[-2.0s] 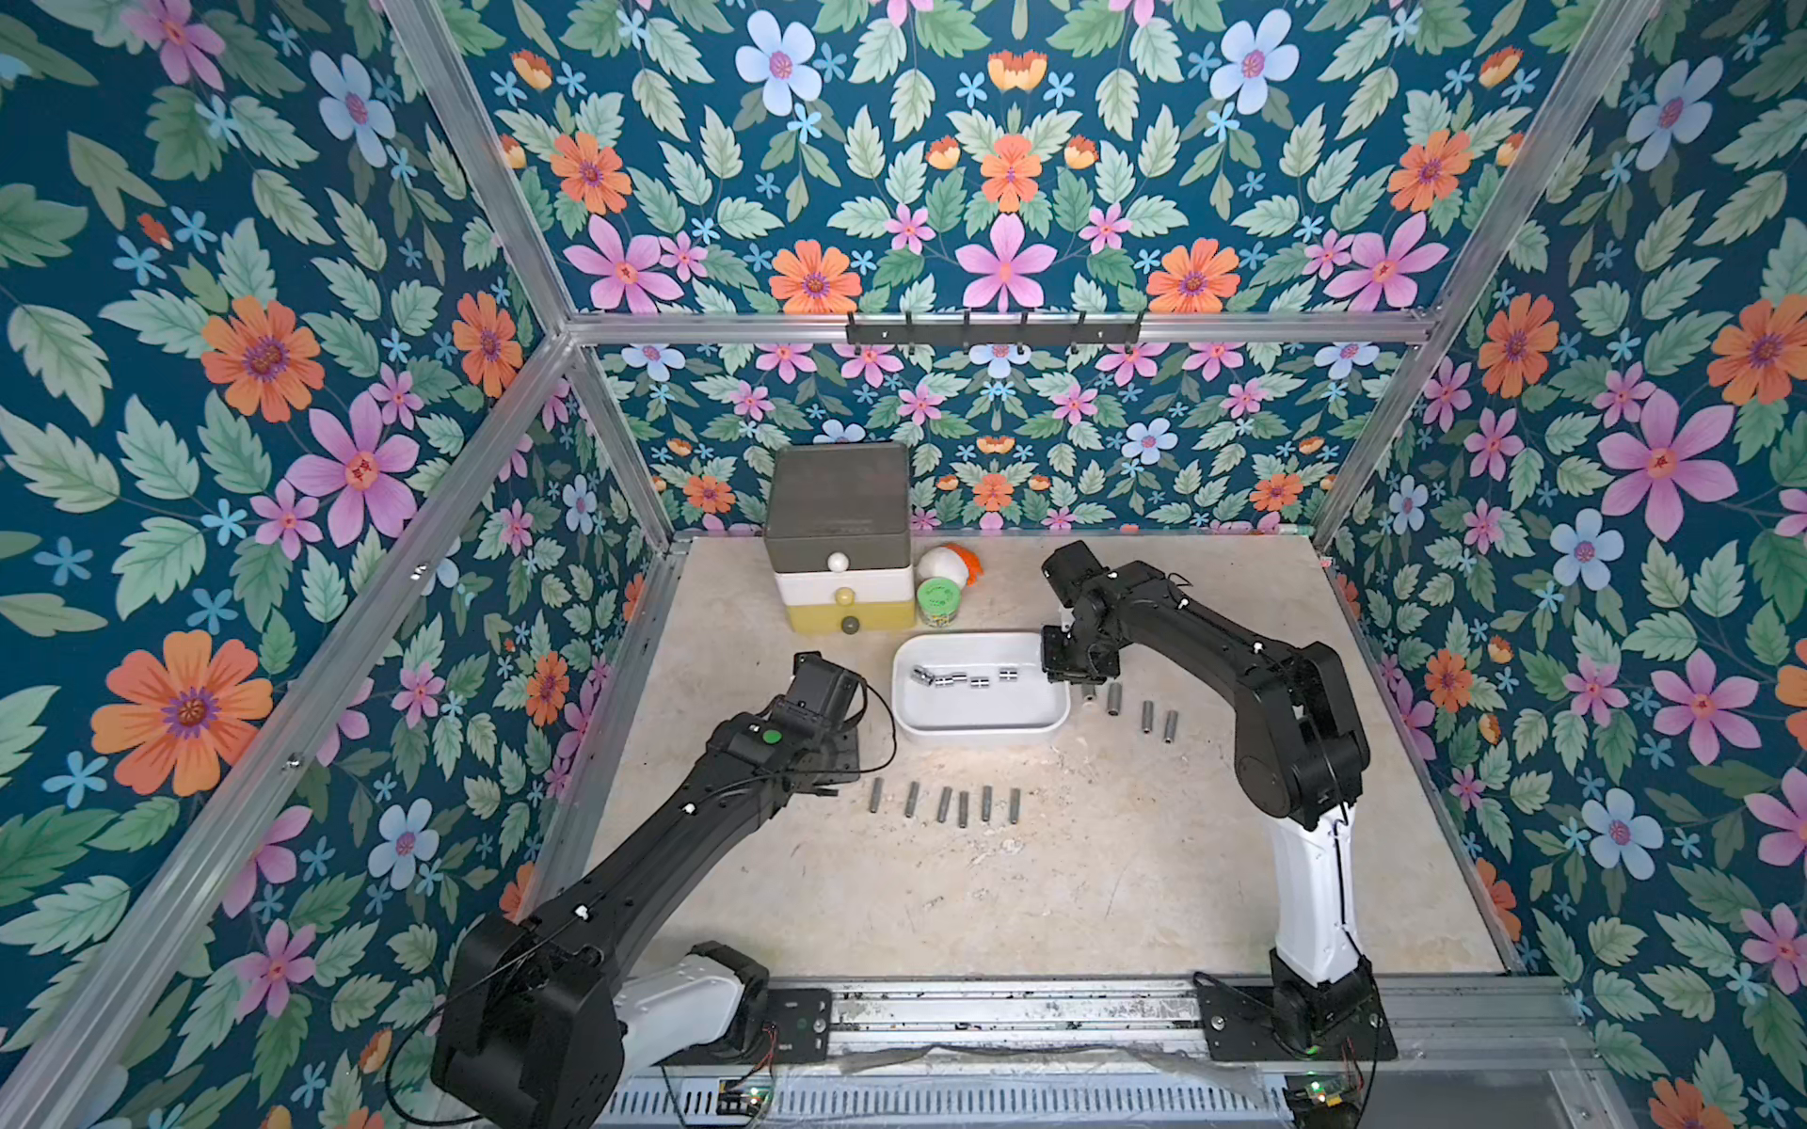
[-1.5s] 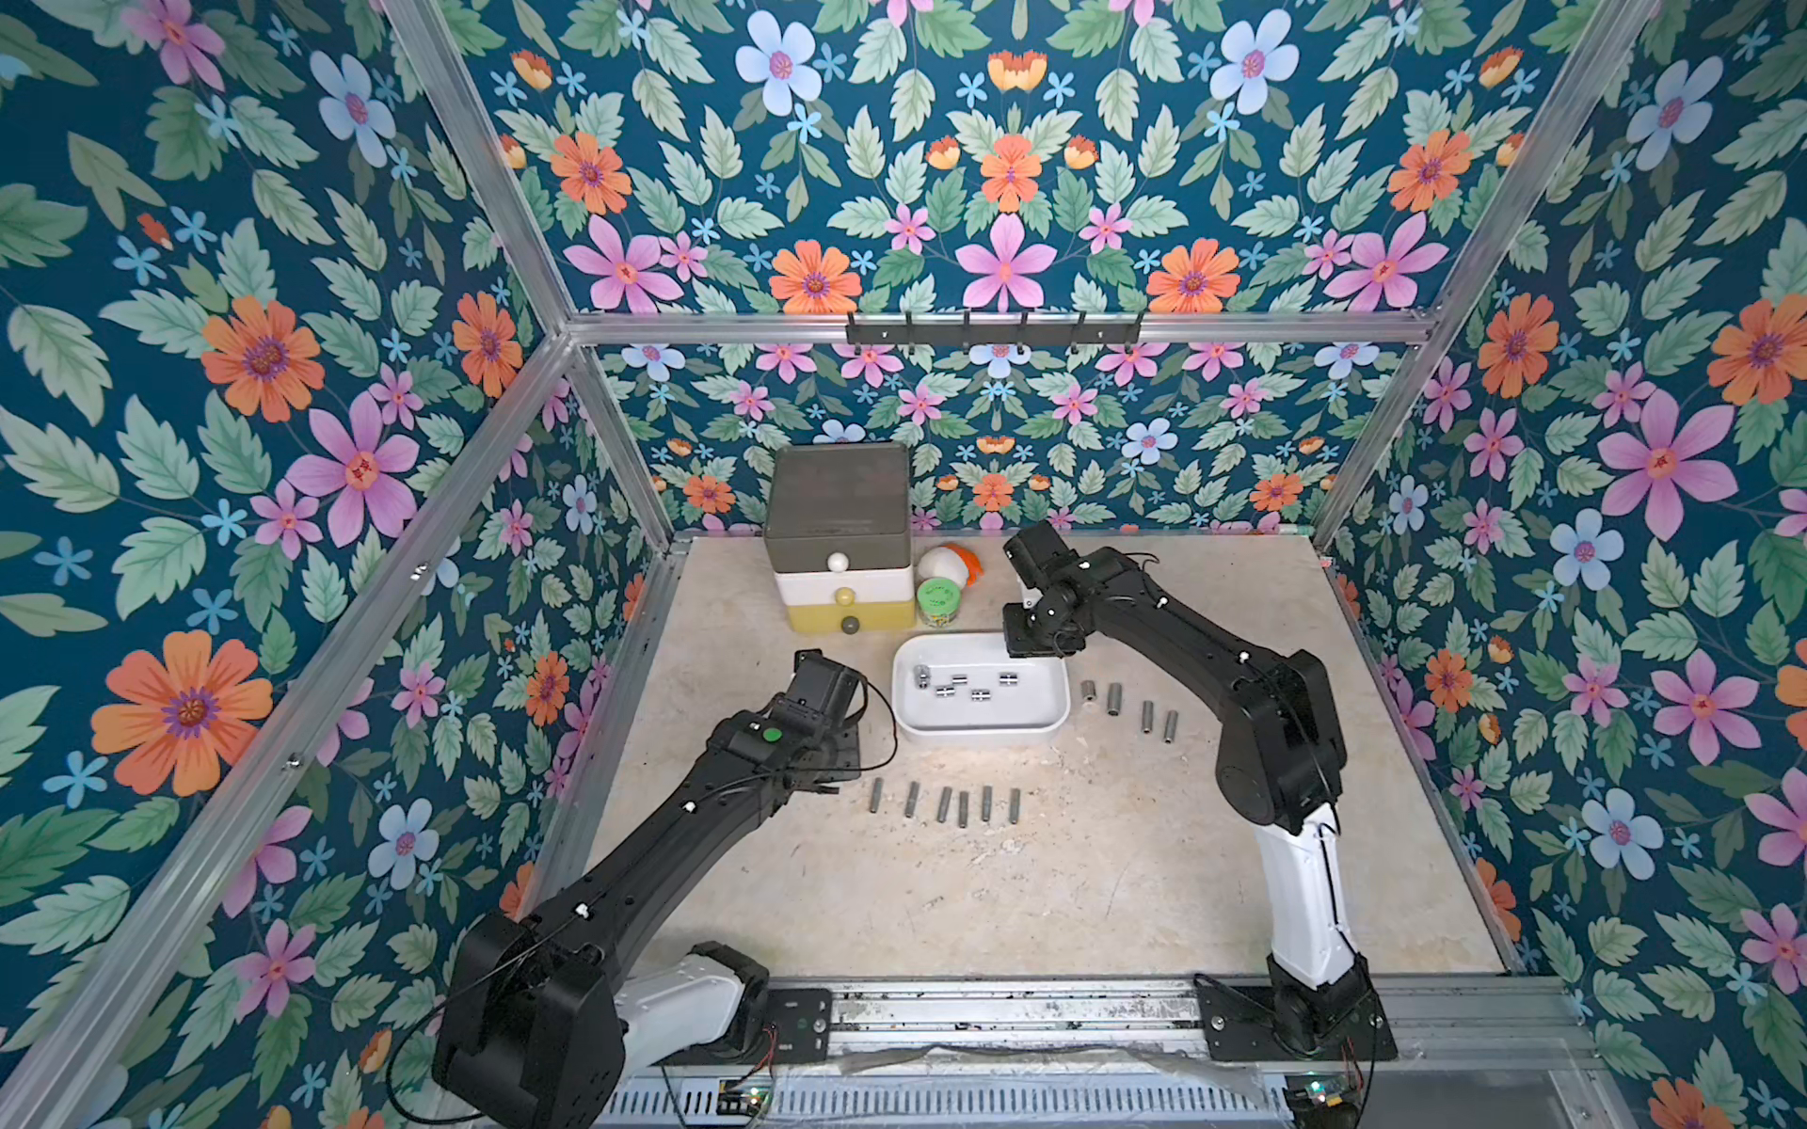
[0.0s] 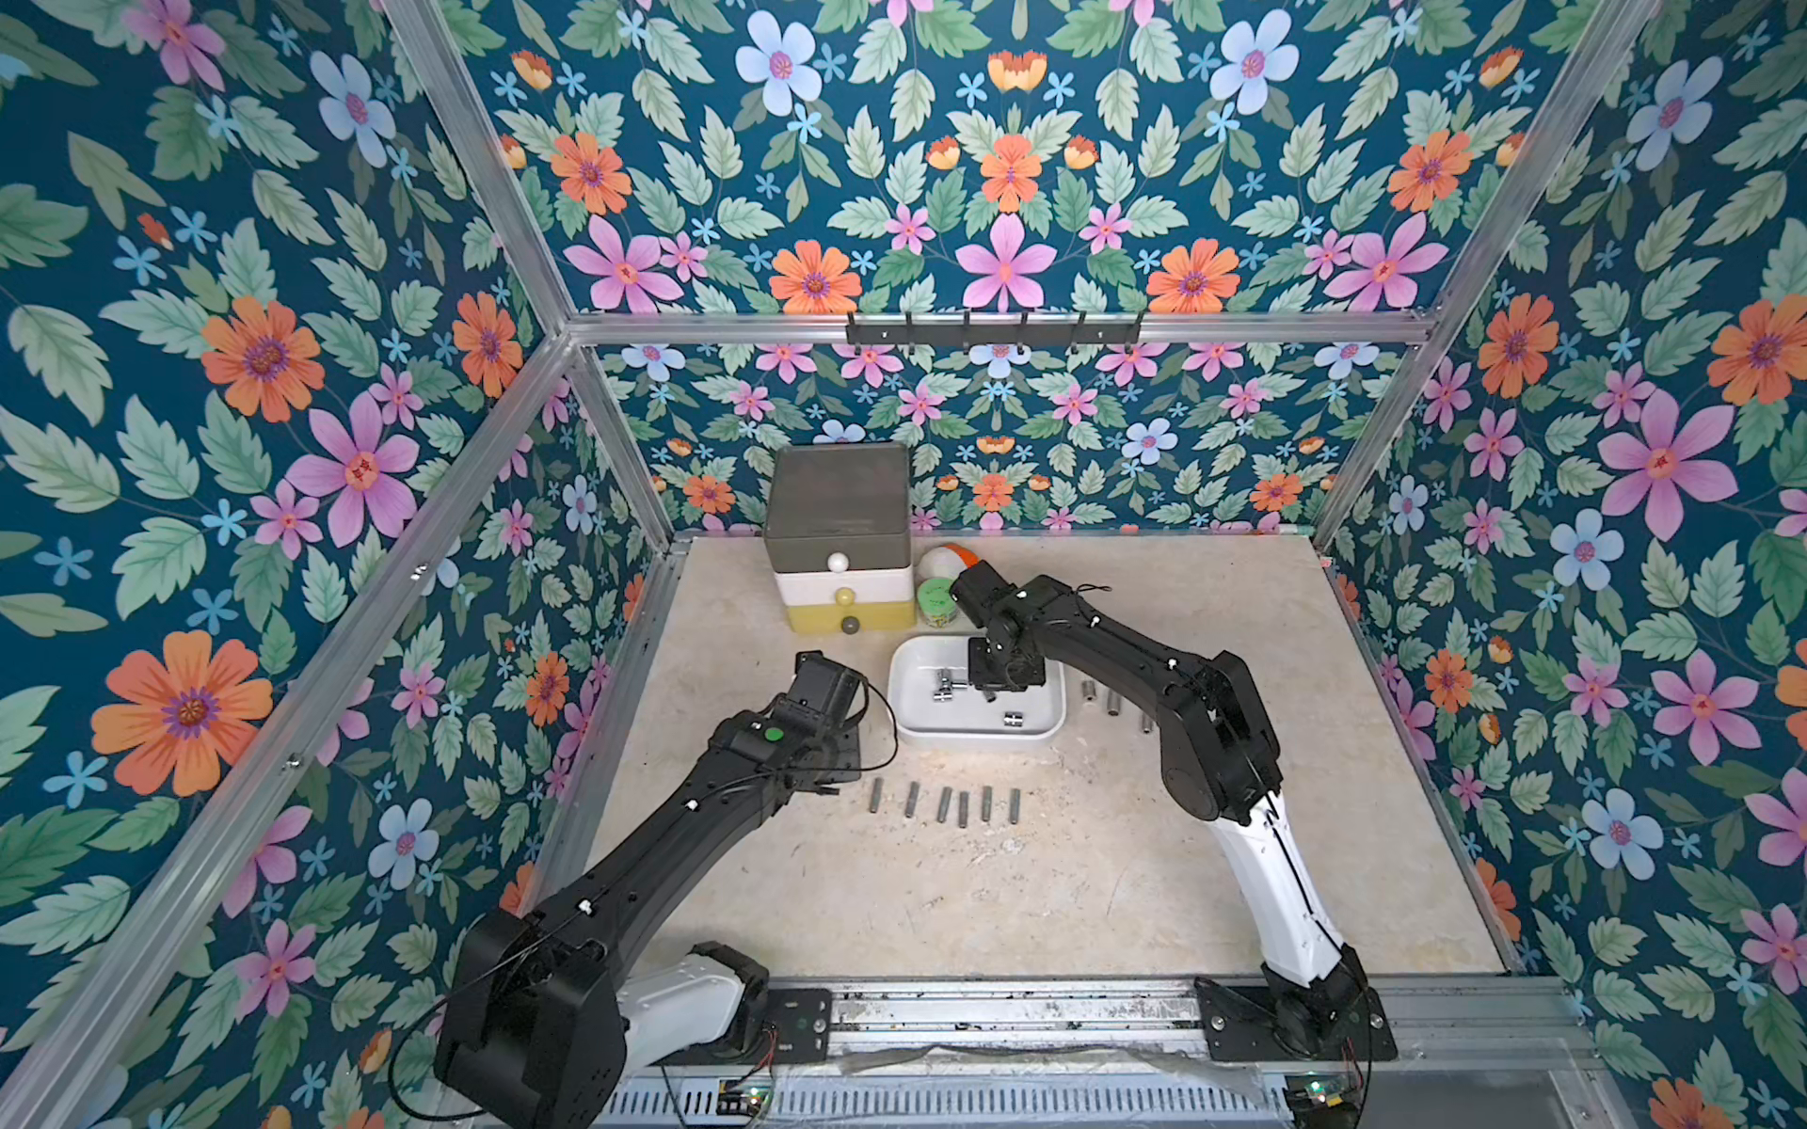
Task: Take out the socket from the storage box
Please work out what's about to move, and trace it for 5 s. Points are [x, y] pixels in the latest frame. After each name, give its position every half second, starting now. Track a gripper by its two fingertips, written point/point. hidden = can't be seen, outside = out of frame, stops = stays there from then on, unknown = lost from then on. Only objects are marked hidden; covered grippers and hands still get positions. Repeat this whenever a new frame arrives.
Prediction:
small chrome socket: [988, 692] [988, 692] [988, 692] hidden hidden hidden [1195, 740] [1197, 742] [1211, 748] [1231, 756] [1254, 765]
robot's left gripper: [812, 754]/[843, 751] [812, 754]/[843, 751] [812, 754]/[843, 751] [812, 755]/[843, 752] [811, 755]/[842, 752] [811, 755]/[841, 752] [810, 754]/[841, 752] [829, 735]/[861, 732] [937, 661]/[966, 665] [964, 673]/[990, 684] [952, 686]/[975, 699]
robot's right gripper: [993, 682]/[1002, 682] [968, 676]/[994, 675] [989, 695]/[1002, 694] [994, 653]/[1004, 653] [1129, 698]/[1140, 701] [1194, 749]/[1204, 753] [1187, 743]/[1200, 749] [1186, 725]/[1212, 736] stops

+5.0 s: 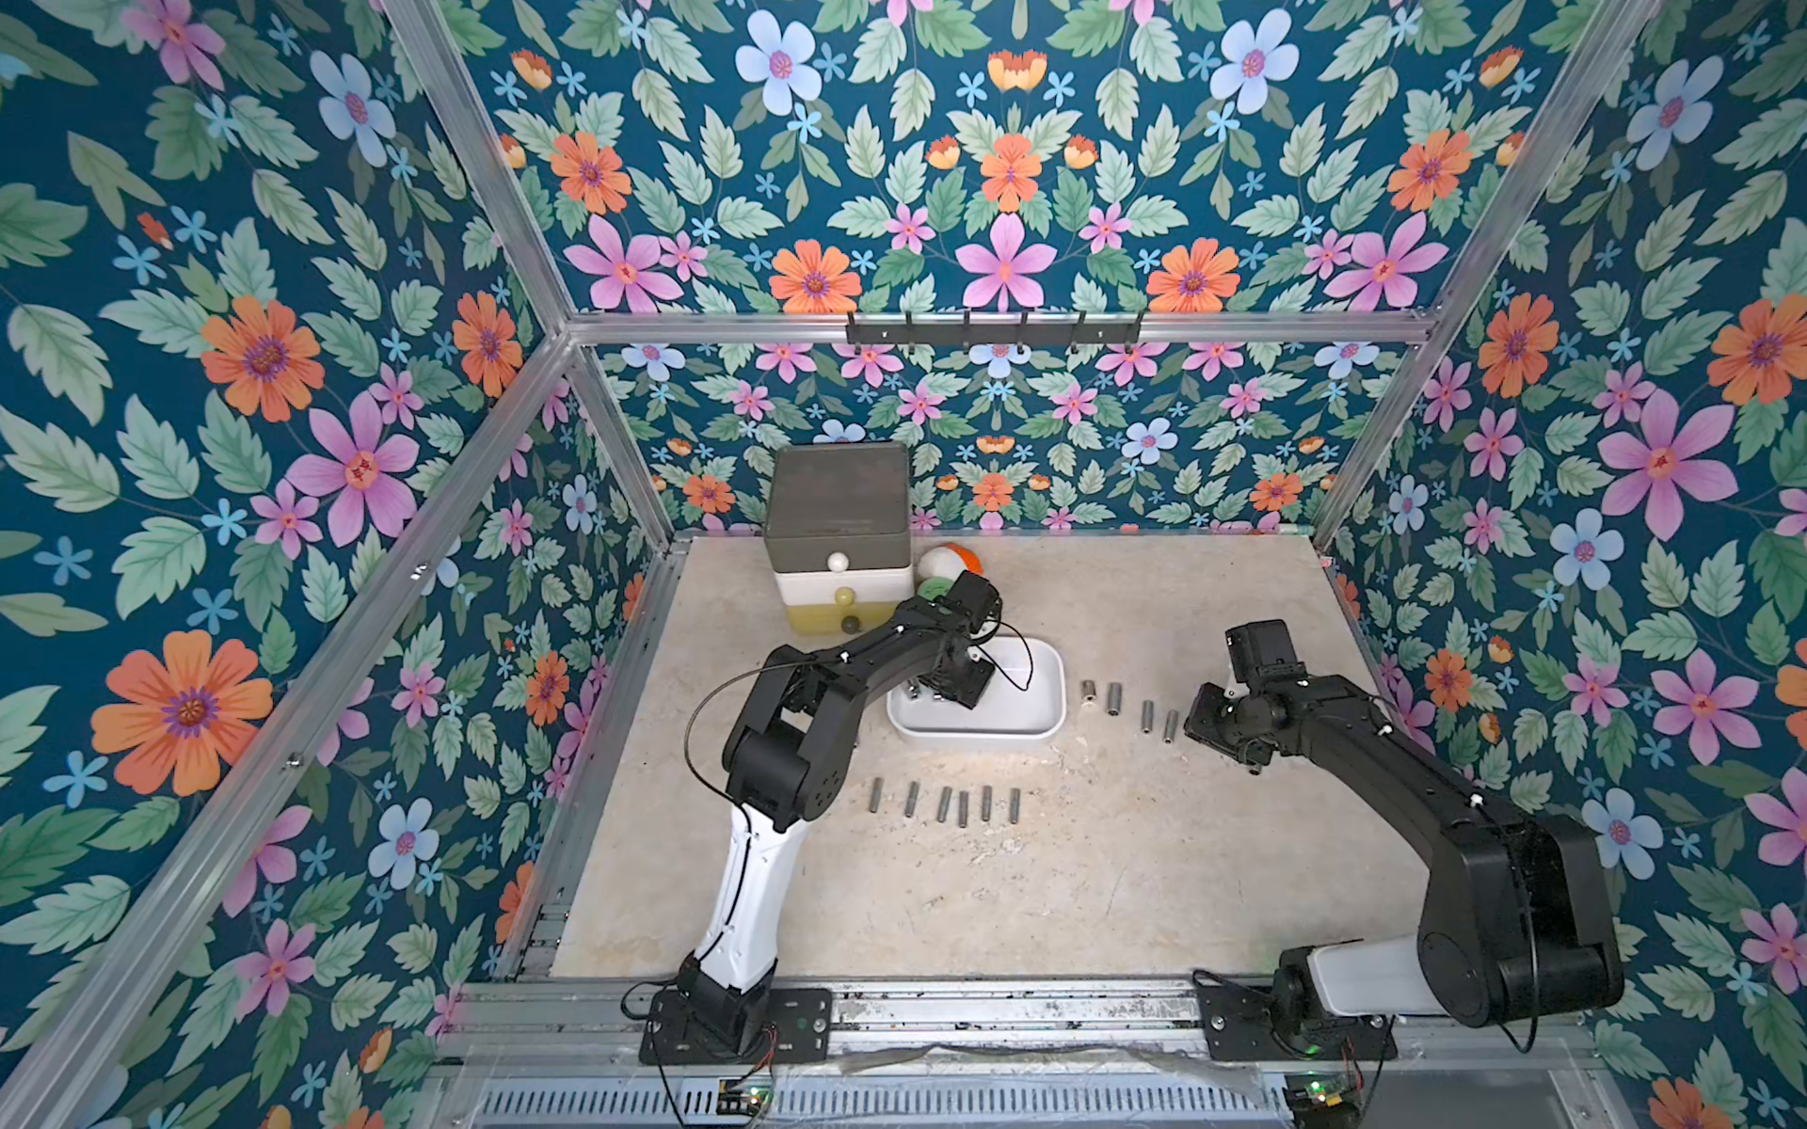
small chrome socket: [1254, 765] [1282, 773] [1312, 785] [1348, 800] hidden hidden hidden hidden hidden hidden hidden
small chrome socket: hidden hidden hidden hidden hidden hidden hidden hidden [791, 827] [811, 861] [832, 895]
robot's left gripper: [952, 686]/[975, 699] [952, 685]/[965, 691] [950, 669]/[963, 673] [892, 689]/[907, 690] [785, 775]/[802, 769] [770, 813]/[785, 805] [769, 804]/[785, 796] [768, 803]/[791, 791] [768, 801]/[792, 788] [767, 791]/[792, 778] [772, 766]/[798, 753]
robot's right gripper: [1185, 726]/[1213, 739] [1182, 727]/[1210, 740] [1183, 728]/[1210, 741] [1182, 728]/[1210, 741] [1210, 716]/[1241, 732] [1221, 717]/[1251, 735] [1215, 719]/[1245, 736] [1212, 721]/[1242, 739] [1211, 723]/[1241, 739] [1210, 723]/[1240, 740] [1191, 707]/[1220, 721]

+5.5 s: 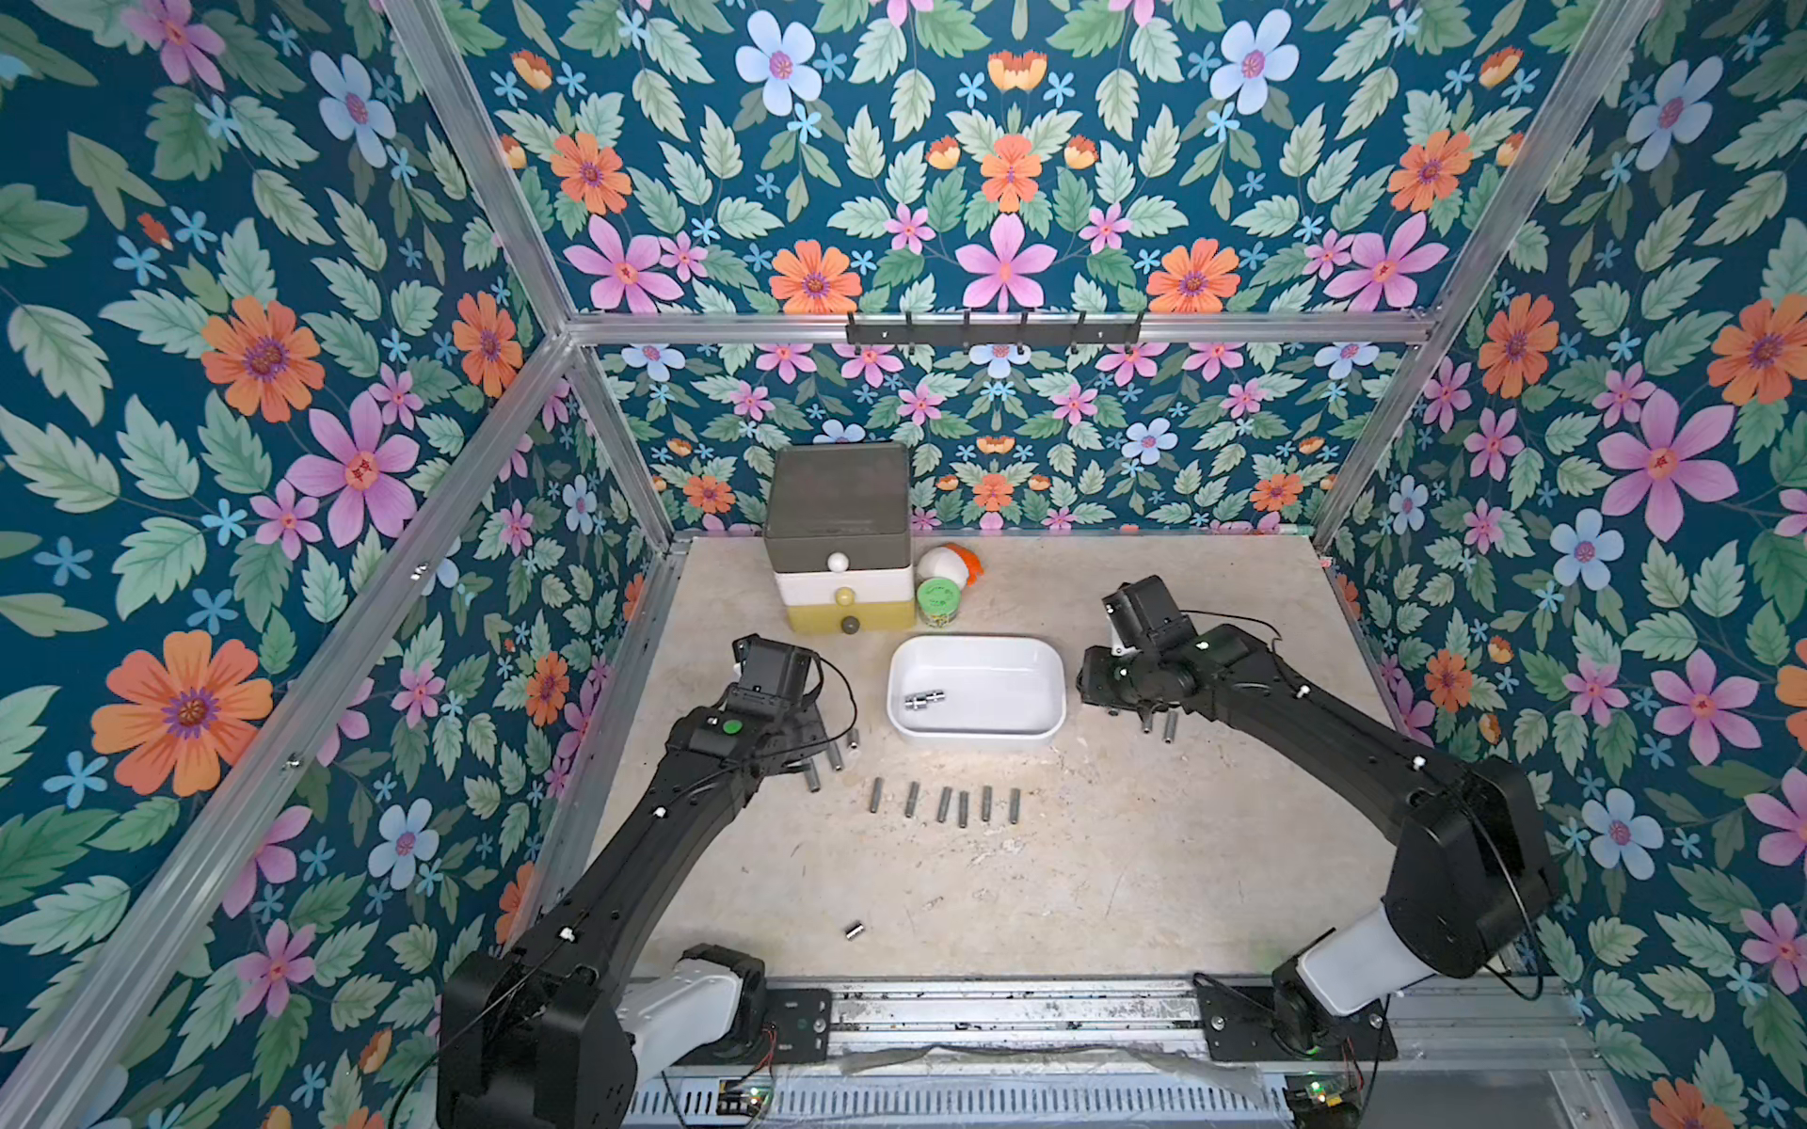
small chrome socket: [853, 929] [875, 966] stops
small chrome socket: [935, 694] [935, 694] [935, 694] hidden hidden hidden hidden hidden [969, 711] hidden hidden
robot's right gripper: [1076, 684]/[1106, 688] [953, 668]/[982, 665] [928, 681]/[954, 672] [916, 703]/[941, 687] [919, 696]/[938, 682] [943, 671]/[952, 668] [929, 689]/[954, 678] [945, 693]/[963, 682] [947, 674]/[951, 672] [914, 666]/[941, 658] [905, 674]/[930, 674]

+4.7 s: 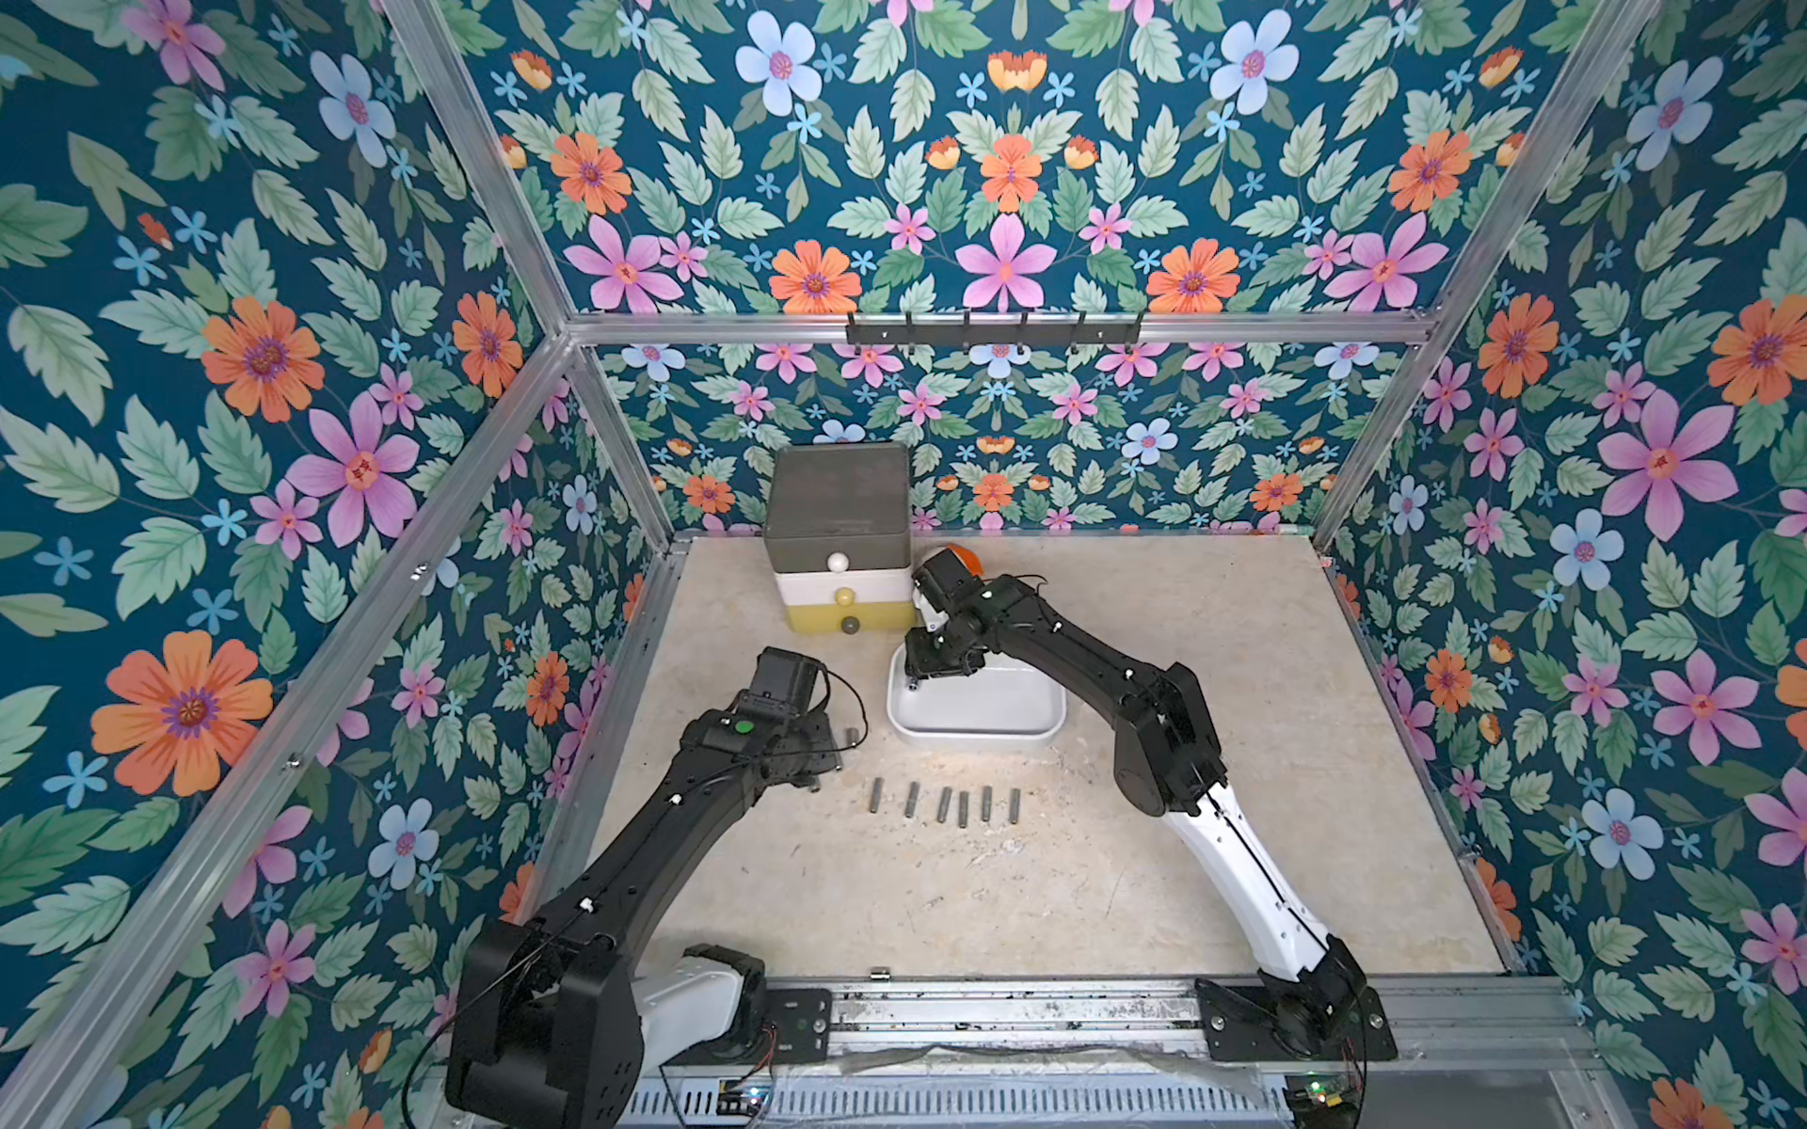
small chrome socket: [912, 680] hidden hidden hidden hidden hidden [1195, 737] stops
robot's left gripper: [792, 754]/[820, 747] [792, 755]/[820, 747] [792, 754]/[820, 747] [792, 754]/[820, 747] [792, 752]/[820, 745] [792, 752]/[820, 745] [793, 753]/[821, 746] [792, 752]/[821, 745] [793, 752]/[822, 745] [890, 692]/[920, 692] [934, 689]/[963, 692]
robot's right gripper: [908, 668]/[936, 665] [905, 675]/[925, 676] [912, 668]/[925, 669] [1033, 640]/[1047, 643] [1190, 718]/[1205, 725] [1189, 732]/[1203, 738] [1183, 730]/[1206, 740] [1185, 720]/[1214, 733] [1187, 720]/[1215, 733] [1183, 705]/[1212, 718] [1080, 678]/[1110, 684]

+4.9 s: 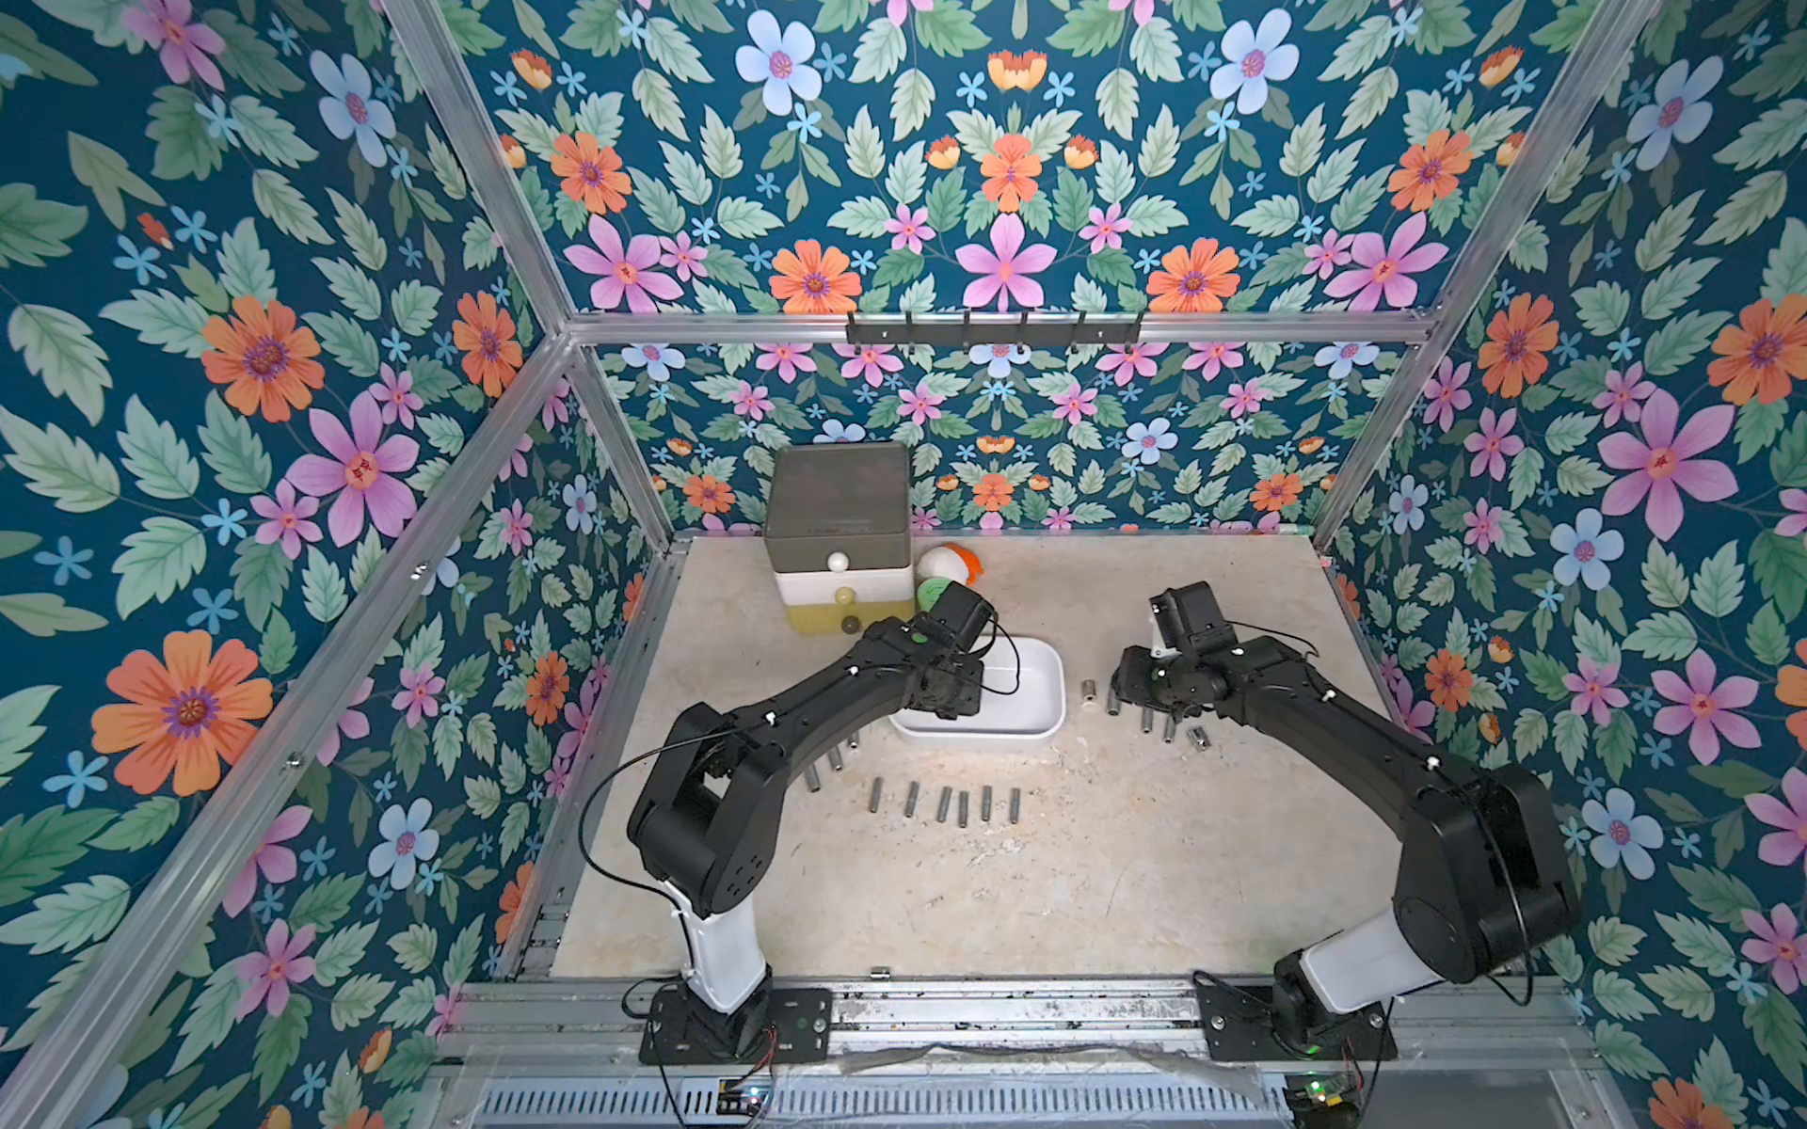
small chrome socket: hidden hidden hidden hidden [980, 711] [989, 692] [1002, 664] [994, 669] [993, 673] [991, 688] [991, 706]
small chrome socket: hidden hidden hidden hidden [1014, 725] [1027, 705] [1047, 674] [1036, 672] [1034, 676] [1027, 690] [1021, 704]
robot's left gripper: [938, 692]/[966, 695] [894, 705]/[925, 706] [854, 735]/[886, 736] [841, 741]/[874, 741] [828, 744]/[862, 744] [817, 748]/[854, 747] [818, 748]/[854, 748] [819, 749]/[855, 749] [820, 752]/[856, 752] [828, 746]/[864, 747] [894, 706]/[926, 709]
robot's right gripper: [1110, 682]/[1140, 690] [1045, 678]/[1075, 682] [1053, 693]/[1065, 695] [1058, 697]/[1060, 698] [1055, 700]/[1058, 701] [1061, 703]/[1064, 704] [1068, 692]/[1071, 693] [1062, 690]/[1065, 691] [1060, 694]/[1069, 695] [1056, 684]/[1075, 686] [1011, 667]/[1036, 665]

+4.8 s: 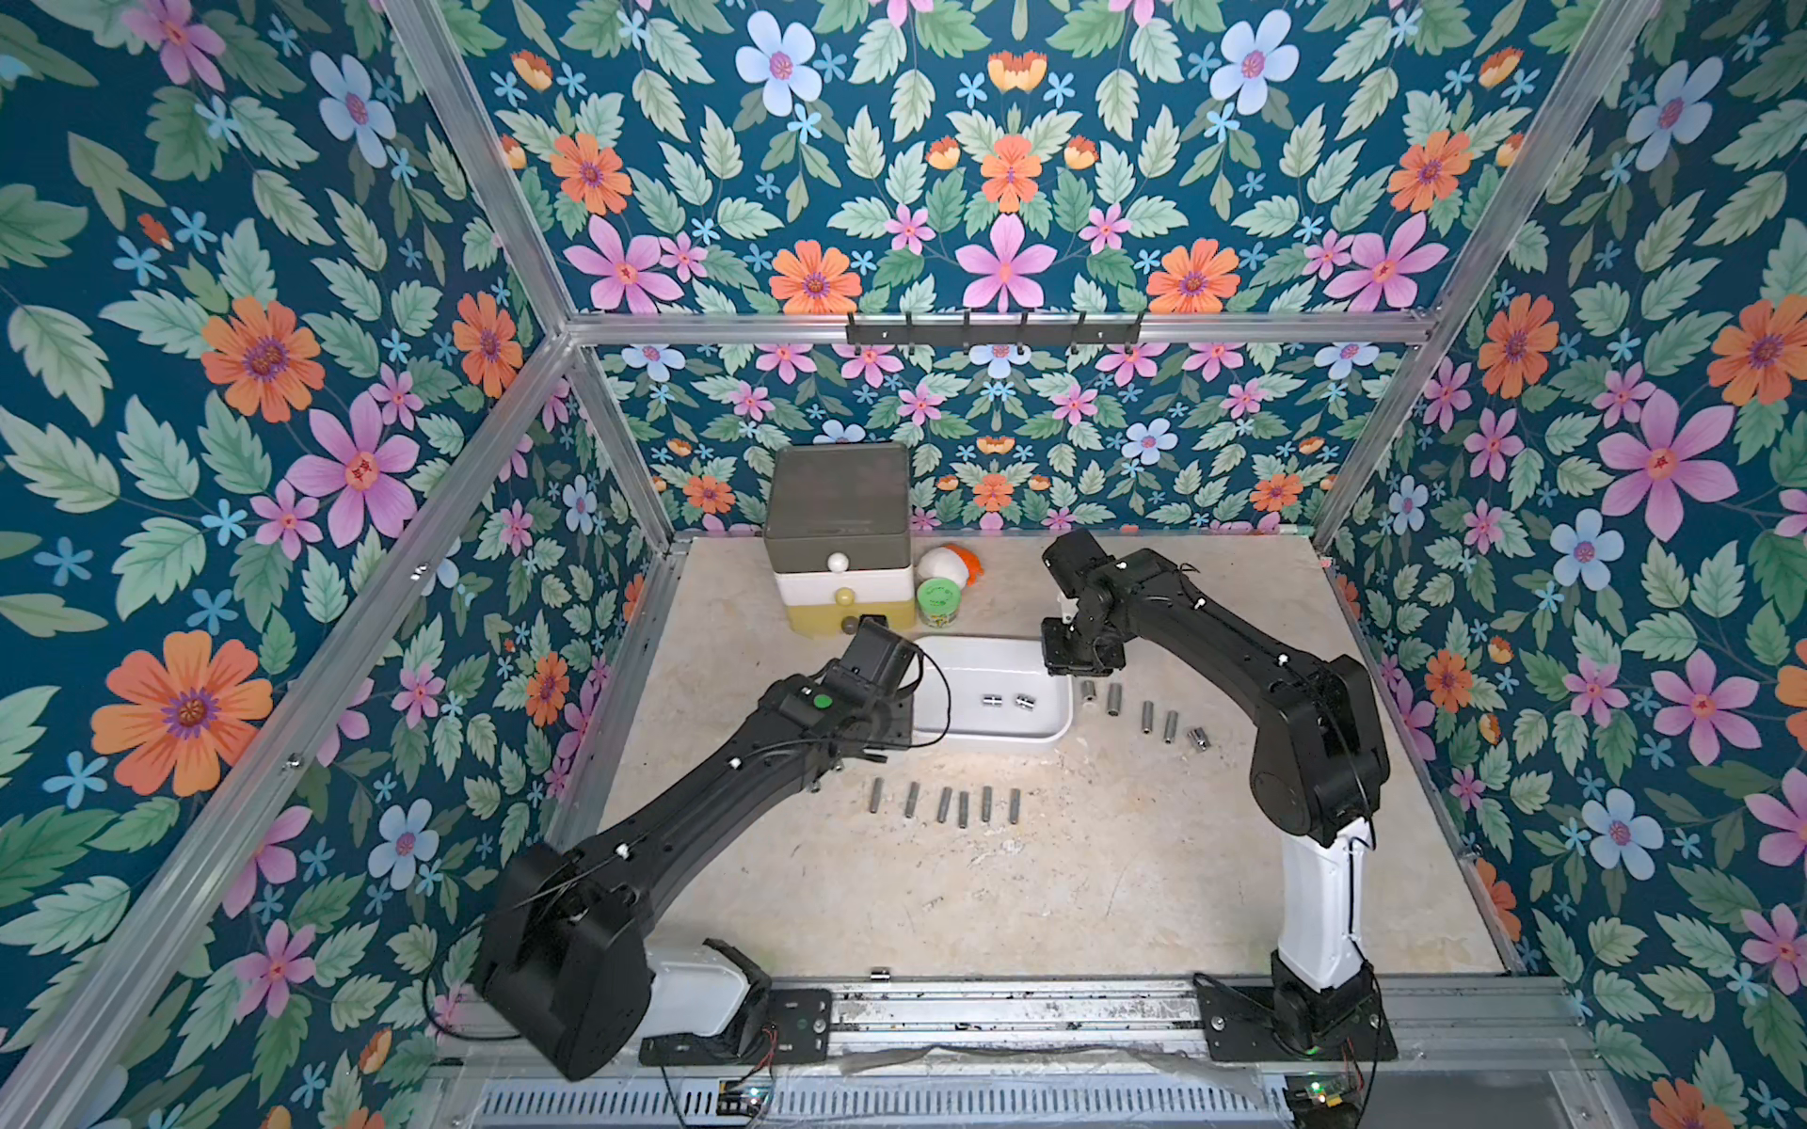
robot's left gripper: [868, 714]/[902, 716] [889, 717]/[922, 719] [870, 735]/[904, 737] [853, 740]/[888, 741] [849, 743]/[884, 744] [852, 750]/[888, 750] [866, 743]/[900, 743] stops
robot's right gripper: [1049, 670]/[1072, 671] [1001, 687]/[1026, 682] [1004, 718]/[1030, 710] [1016, 721]/[1023, 719] [1006, 690]/[1018, 688] [1011, 678]/[1023, 677] [1138, 708]/[1150, 711] [1203, 760]/[1215, 766] [1218, 765]/[1231, 770] stops

